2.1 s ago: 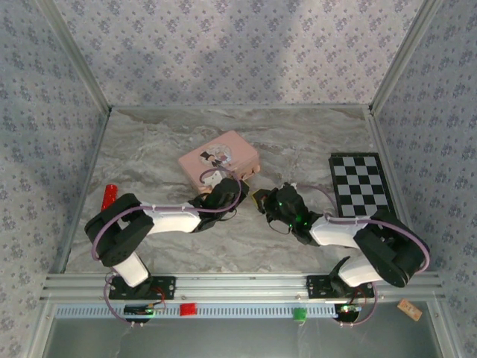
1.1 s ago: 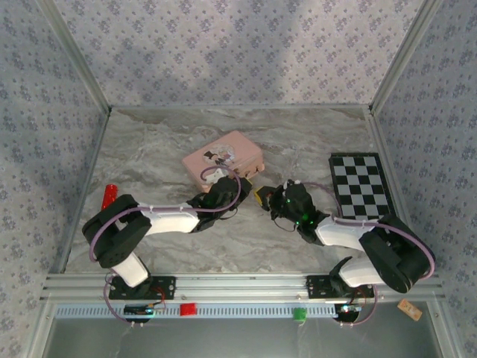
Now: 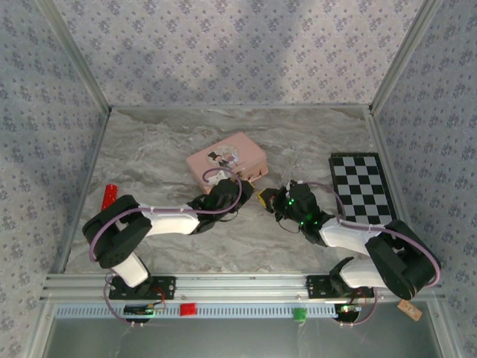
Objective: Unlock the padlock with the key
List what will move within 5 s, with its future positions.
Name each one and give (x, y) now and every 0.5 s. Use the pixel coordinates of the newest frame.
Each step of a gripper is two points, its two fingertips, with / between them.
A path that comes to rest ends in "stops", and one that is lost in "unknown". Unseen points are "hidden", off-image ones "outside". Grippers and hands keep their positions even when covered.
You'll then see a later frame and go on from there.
small brass padlock: (250, 184) (250, 183) (250, 184) (251, 184) (252, 185) (252, 183) (249, 195) (241, 196) (238, 198) stops
small metal key: (258, 194) (256, 192) (257, 193) (258, 194) (259, 195) (259, 192) (254, 202) (247, 205) (244, 207) stops
robot's left gripper: (250, 187)/(252, 186) (249, 187)/(250, 185) (252, 188)/(253, 186) (253, 189)/(254, 187) (254, 190)/(255, 189) (254, 188)/(256, 186) (249, 196)/(251, 194) (242, 197)/(243, 195) stops
robot's right gripper: (259, 194)/(259, 194) (256, 192)/(256, 192) (259, 193)/(259, 193) (259, 193)/(259, 194) (259, 193)/(259, 193) (260, 191)/(260, 191) (262, 185)/(268, 193) (247, 209)/(259, 200) (244, 213)/(251, 202) (241, 208)/(245, 201) (242, 206)/(244, 203)

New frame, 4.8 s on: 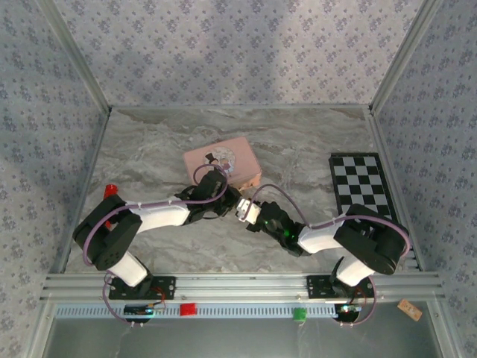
small metal key: (241, 207) (242, 203) (243, 201) (244, 199) (250, 200) (248, 202) (247, 202) (247, 202) (244, 202) stops
robot's left gripper: (239, 198)/(240, 196) (239, 198)/(240, 196) (239, 191)/(241, 189) (239, 193)/(241, 192) (238, 198)/(245, 189) (212, 196)/(227, 182) (177, 179)/(200, 169) (182, 178)/(202, 168) (188, 182)/(204, 171) stops
robot's right gripper: (242, 207)/(244, 202) (243, 204)/(244, 203) (246, 196)/(246, 195) (245, 198)/(245, 198) (250, 199)/(251, 199) (255, 200)/(255, 200) (252, 195)/(259, 196) (249, 184)/(255, 182) (238, 189)/(243, 187) (235, 186)/(239, 185) (233, 190)/(236, 189)

